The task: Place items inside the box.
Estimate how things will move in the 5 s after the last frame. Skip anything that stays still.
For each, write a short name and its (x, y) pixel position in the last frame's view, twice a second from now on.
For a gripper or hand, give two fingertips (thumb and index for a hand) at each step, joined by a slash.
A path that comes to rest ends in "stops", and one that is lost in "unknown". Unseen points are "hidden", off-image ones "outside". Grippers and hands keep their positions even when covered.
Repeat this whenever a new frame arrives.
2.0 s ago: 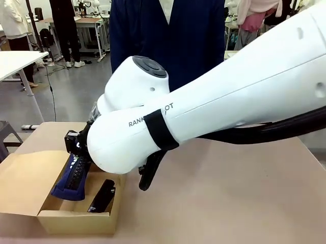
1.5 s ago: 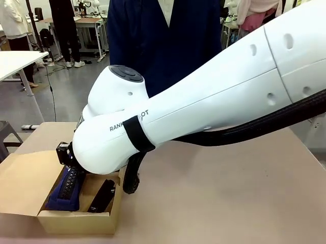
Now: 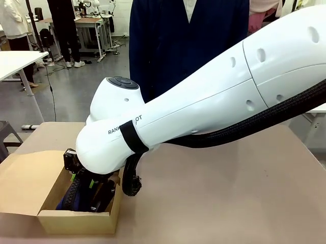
robot's right gripper: (92, 186)/(72, 178) (90, 179)/(61, 167) (94, 152)/(57, 137) (137, 137)/(122, 106) (137, 137)/(122, 106) (137, 137)/(122, 106) (158, 156)/(149, 128) (170, 155)/(164, 127) (258, 153)/(273, 121) outside (322, 147)/outside

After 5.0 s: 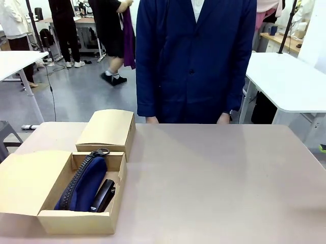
cardboard box with hinged lid: (64, 190) (64, 190) (64, 190) (64, 190) (64, 190) (64, 190) (64, 190) (64, 190) (64, 190) (63, 188) (62, 184)
hand on the left: (159, 130)/(155, 137) (158, 130)/(154, 137) (158, 130)/(153, 137) (157, 130)/(153, 137) (159, 129)/(154, 136) (163, 129)/(158, 136) (161, 129)/(157, 136) (155, 130)/(150, 137) (148, 130)/(144, 137) stops
robot's left gripper: outside outside outside outside outside outside outside outside outside outside/(4, 179) outside/(11, 166)

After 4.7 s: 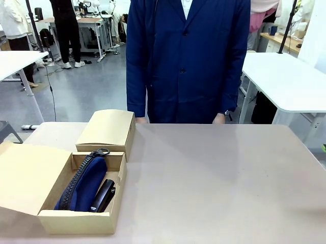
cardboard box with hinged lid: (63, 187) (62, 182) (64, 177) (69, 179) (78, 183) (83, 186) stops
robot's left gripper: outside/(8, 176) outside/(11, 155) (18, 153)/(28, 134) (56, 153)/(61, 133) (67, 156)/(71, 137) (65, 157)/(72, 138) (65, 144)/(71, 126) (96, 146)/(97, 124) (94, 177)/(102, 155) (94, 175)/(102, 152) (79, 148)/(83, 134)

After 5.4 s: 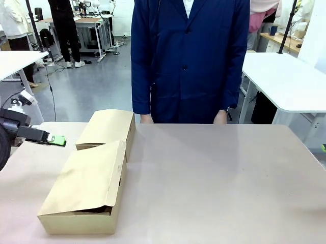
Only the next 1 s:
robot's left gripper: (65, 142)/(67, 143) (59, 136)/(59, 146) (63, 137)/(64, 146)

